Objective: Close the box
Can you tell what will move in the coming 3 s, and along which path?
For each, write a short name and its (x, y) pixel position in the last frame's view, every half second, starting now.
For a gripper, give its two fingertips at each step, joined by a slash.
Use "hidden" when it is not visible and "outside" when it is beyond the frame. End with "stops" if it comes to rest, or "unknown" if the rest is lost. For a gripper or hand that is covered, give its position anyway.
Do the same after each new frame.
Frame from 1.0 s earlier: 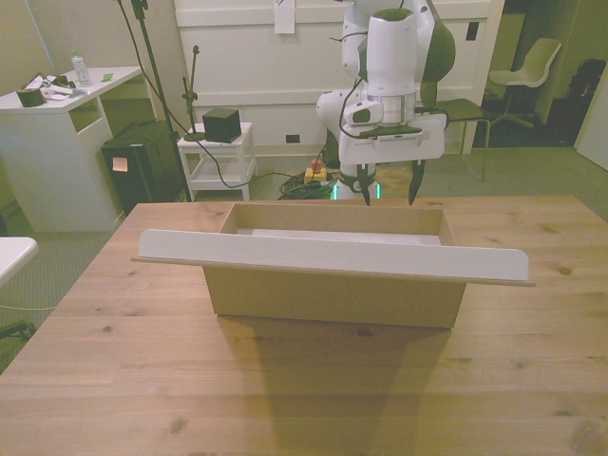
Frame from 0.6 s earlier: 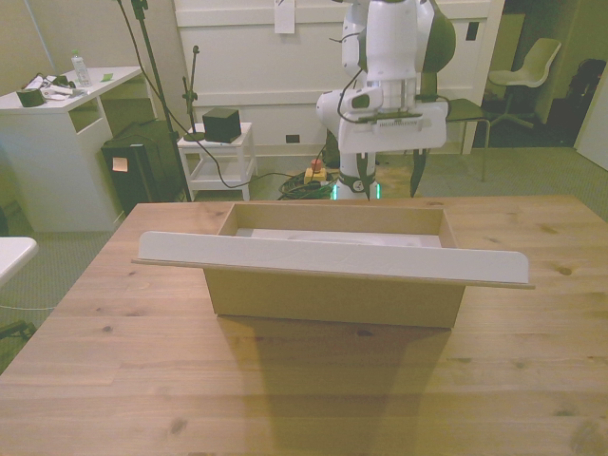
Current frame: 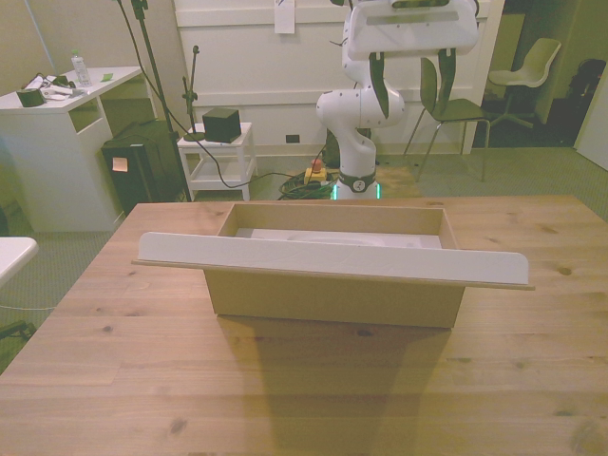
brown cardboard box with hinged lid: (334, 265) (334, 265) (334, 265) (334, 265) (334, 265) (334, 265) (335, 241)
robot gripper: (387, 118)/(442, 115) (399, 86)/(471, 85) (381, 111)/(469, 111) (336, 145)/(429, 150) (311, 236)/(408, 244) (293, 295)/(384, 307) (342, 233)/(427, 230)

